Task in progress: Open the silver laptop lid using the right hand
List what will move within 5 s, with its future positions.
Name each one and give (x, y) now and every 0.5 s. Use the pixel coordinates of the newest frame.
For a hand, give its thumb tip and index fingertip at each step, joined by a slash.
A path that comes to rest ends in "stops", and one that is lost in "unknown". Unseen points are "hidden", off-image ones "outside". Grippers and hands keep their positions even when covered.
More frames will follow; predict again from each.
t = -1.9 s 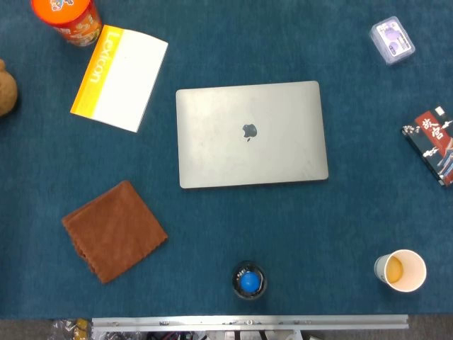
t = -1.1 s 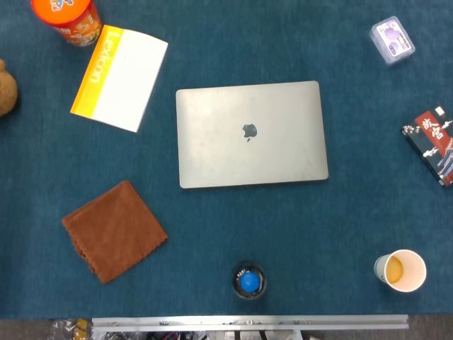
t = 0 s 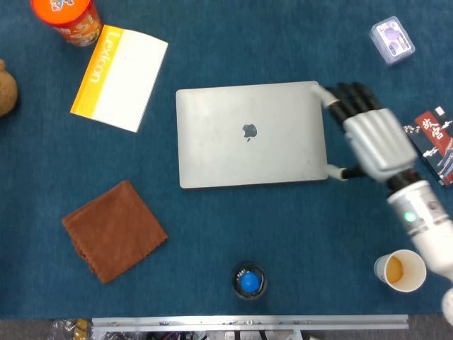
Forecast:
silver laptop: (251, 135) (251, 135) (251, 135) (251, 135) (251, 135) (250, 127) (247, 119) (244, 115) (242, 112) (240, 110) (239, 109)
left robot hand: outside outside outside outside outside outside outside (20, 200)/(26, 147) (57, 207)/(76, 153) (99, 213)/(129, 157) (122, 206)/(154, 153)
right robot hand: (327, 168)/(313, 86) (277, 185)/(251, 116) (258, 195)/(226, 132) (252, 191)/(219, 131) (251, 186)/(219, 127) (246, 179)/(217, 127) (240, 163)/(213, 119) (236, 150)/(207, 106) (233, 142)/(202, 97) (230, 137)/(199, 91) (228, 134)/(196, 90)

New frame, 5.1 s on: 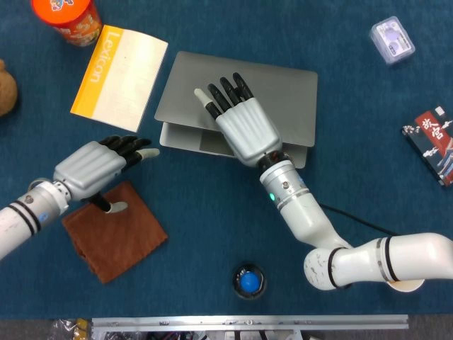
silver laptop: (239, 109) (238, 108) (238, 108) (238, 108) (239, 108) (240, 103) (242, 87) (246, 76) stops
left robot hand: (126, 205)/(159, 152) (139, 198)/(170, 147) (146, 197)/(177, 147) (149, 200)/(179, 150) (150, 200)/(180, 151) (151, 200)/(180, 150) (151, 200)/(180, 150) (149, 200)/(178, 149) (147, 194)/(174, 143) (113, 169)/(137, 110) (61, 155)/(64, 87)
right robot hand: (227, 133)/(195, 90) (226, 132)/(194, 88) (227, 130)/(195, 86) (229, 127)/(196, 81) (247, 103)/(219, 50) (273, 67)/(253, 12) (304, 38)/(293, 1) (331, 18)/(324, 0) (329, 15)/(326, 0) (355, 32)/(351, 0) (436, 71)/(439, 0)

